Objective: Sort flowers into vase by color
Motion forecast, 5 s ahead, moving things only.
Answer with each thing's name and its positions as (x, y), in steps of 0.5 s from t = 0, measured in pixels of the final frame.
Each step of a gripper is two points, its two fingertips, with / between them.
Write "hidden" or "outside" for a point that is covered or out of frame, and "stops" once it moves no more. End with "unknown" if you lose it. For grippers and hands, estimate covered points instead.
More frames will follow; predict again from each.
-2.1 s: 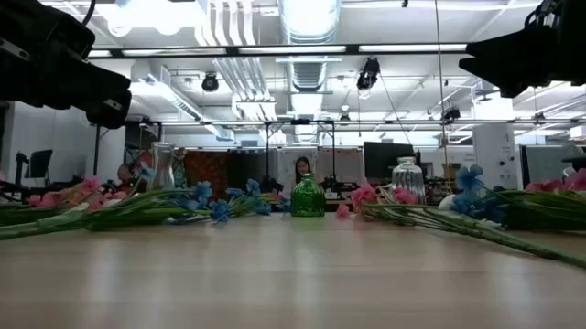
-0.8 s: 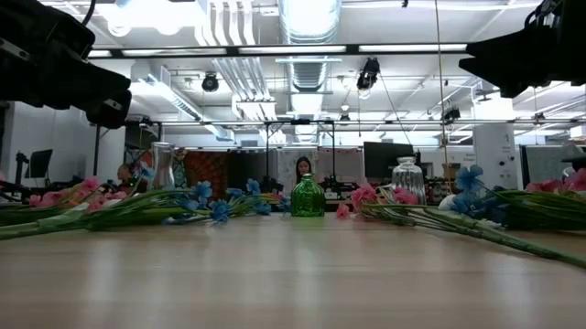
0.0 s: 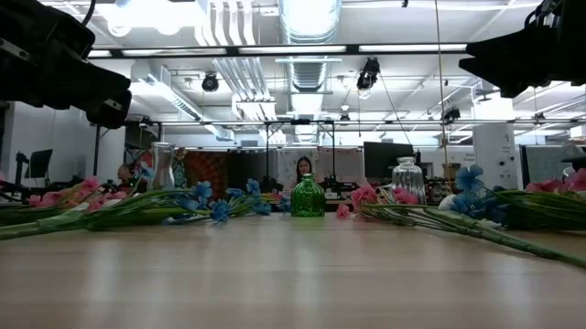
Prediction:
robot's left gripper: (124, 84)/(124, 84) (124, 84)/(124, 84) (124, 83)/(124, 83) (129, 0)/(129, 0) outside (164, 3)/(164, 3) (183, 38)/(183, 38) (172, 45)/(172, 45) (186, 48)/(186, 48) (192, 57)/(192, 57) (190, 55)/(190, 55)
robot's right gripper: (465, 60)/(459, 70) (465, 60)/(459, 70) (465, 60)/(459, 70) (467, 49)/(459, 71) (470, 26)/(461, 47) (462, 42)/(460, 63) (445, 34)/(446, 56) (424, 43)/(434, 61) (410, 40)/(422, 57) (395, 44)/(412, 68) (374, 94)/(399, 109)

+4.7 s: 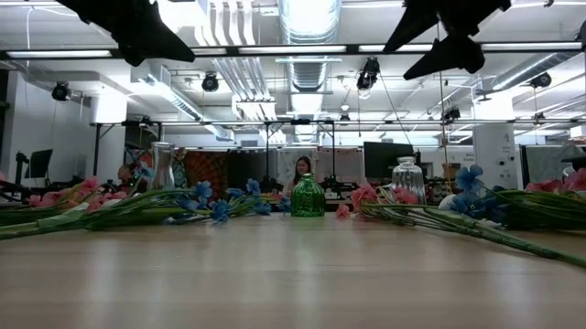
pink flower bunch: (423, 216) (423, 216) (422, 216) (422, 216) (421, 216) (417, 212) (402, 190) (383, 164) (347, 128) (299, 86) (285, 56)
blue flower bunch: (485, 204) (485, 204) (485, 204) (485, 204) (485, 204) (487, 203) (492, 202) (490, 203) (478, 204) (459, 206) (455, 207)
robot's left gripper: (192, 58)/(192, 58) (185, 56)/(185, 56) (182, 60)/(182, 60) (182, 60)/(182, 60) (182, 60)/(182, 60) (182, 60)/(182, 60) (182, 60)/(182, 60) (182, 60)/(182, 60) (185, 55)/(185, 55) (190, 37)/(190, 37) (194, 46)/(194, 46)
robot's right gripper: (384, 55)/(403, 78) (365, 121)/(394, 135) (372, 187)/(407, 190) (368, 221)/(402, 219) (374, 221)/(393, 221) (378, 217)/(386, 217) (374, 193)/(376, 194) (355, 159)/(357, 159) (302, 110)/(303, 111) (274, 61)/(275, 63) (269, 22)/(270, 23)

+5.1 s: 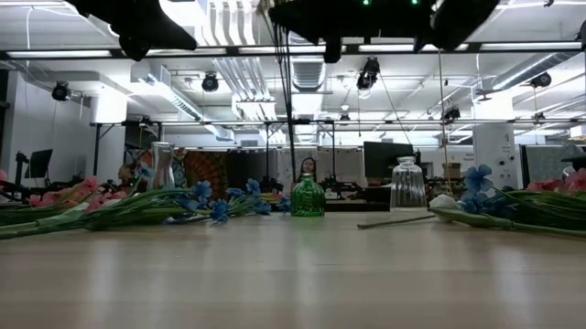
pink flower bunch: (284, 50) (295, 44) (290, 32) (305, 25) (319, 32) (317, 52) (314, 65) (316, 70) (312, 79) (310, 84) (309, 87)
robot's left gripper: (194, 46)/(194, 46) (197, 51)/(197, 51) (192, 53)/(192, 53) (186, 46)/(186, 46) (173, 20)/(173, 20) (174, 28)/(174, 28) (178, 26)/(178, 26) (185, 40)/(185, 40) stops
robot's right gripper: (274, 14)/(274, 16) (290, 16)/(291, 17) outside (297, 2)/(297, 3) outside (309, 18)/(309, 19) (311, 38)/(311, 38) (313, 45)/(314, 46) (310, 57)/(310, 58) (307, 61)/(308, 62) (305, 66)/(306, 66)

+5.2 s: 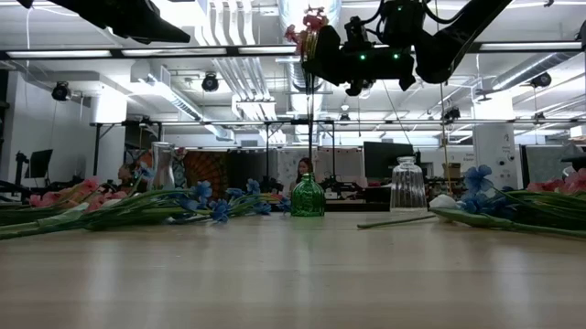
pink flower bunch: (309, 89) (303, 104) (297, 126) (288, 130) stops
blue flower bunch: (128, 210) (128, 210) (128, 210) (128, 210) (128, 210) (128, 210) (128, 210) (128, 210) (130, 210) (140, 207) (166, 125)
robot's left gripper: (187, 40)/(187, 40) (186, 41)/(186, 41) (186, 41)/(186, 41) (186, 42)/(186, 42) (197, 59)/(197, 59) (144, 98)/(144, 98) (96, 140)/(97, 139) (77, 197)/(96, 196) (81, 219)/(98, 222) (94, 223)/(95, 223) (143, 122)/(143, 122)
robot's right gripper: (305, 65)/(307, 67) (301, 73)/(308, 79) (307, 75)/(317, 84) (317, 85)/(328, 97) (330, 91)/(341, 105) (339, 100)/(349, 112) (340, 101)/(348, 112) (354, 104)/(361, 115) (355, 103)/(362, 114) (355, 101)/(361, 113) (362, 108)/(368, 119)

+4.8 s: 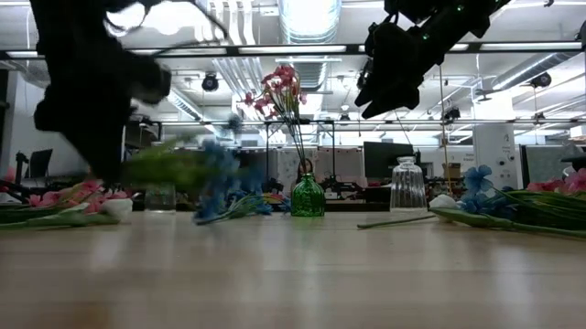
blue flower bunch: (157, 172) (179, 55) (180, 3) (182, 17) (184, 32) (177, 55) (175, 70) (173, 85) (172, 101) (176, 127) (177, 131)
robot's left gripper: (114, 177)/(115, 176) (166, 67)/(166, 67) outside (195, 7)/(195, 7) (185, 50)/(185, 50) (178, 74)/(179, 74) (175, 87)/(175, 87) (172, 93)/(174, 93) (171, 98)/(175, 97) (157, 114)/(170, 111) (135, 111)/(150, 104)
robot's right gripper: (358, 104)/(364, 115) (366, 116)/(372, 126) (357, 111)/(364, 122) (353, 106)/(360, 118) (349, 102)/(356, 113) stops

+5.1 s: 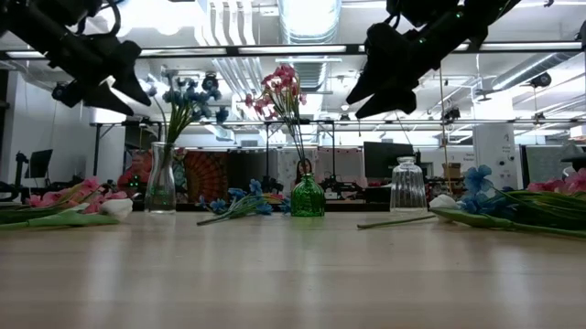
robot's left gripper: (132, 114)/(147, 106) (141, 84)/(153, 71) (156, 23)/(157, 2) (175, 20)/outside (172, 4)/outside (173, 6)/outside outside outside (160, 12)/outside (180, 60)/(171, 44) (209, 105)/(210, 102)
robot's right gripper: (349, 101)/(356, 114) (365, 110)/(375, 128) (407, 133)/(420, 149) (414, 136)/(416, 148) (413, 136)/(415, 148) (413, 136)/(413, 147) (413, 136)/(414, 147) (417, 150)/(409, 158) (418, 200)/(409, 198) (410, 224)/(401, 220) (405, 225)/(405, 225)

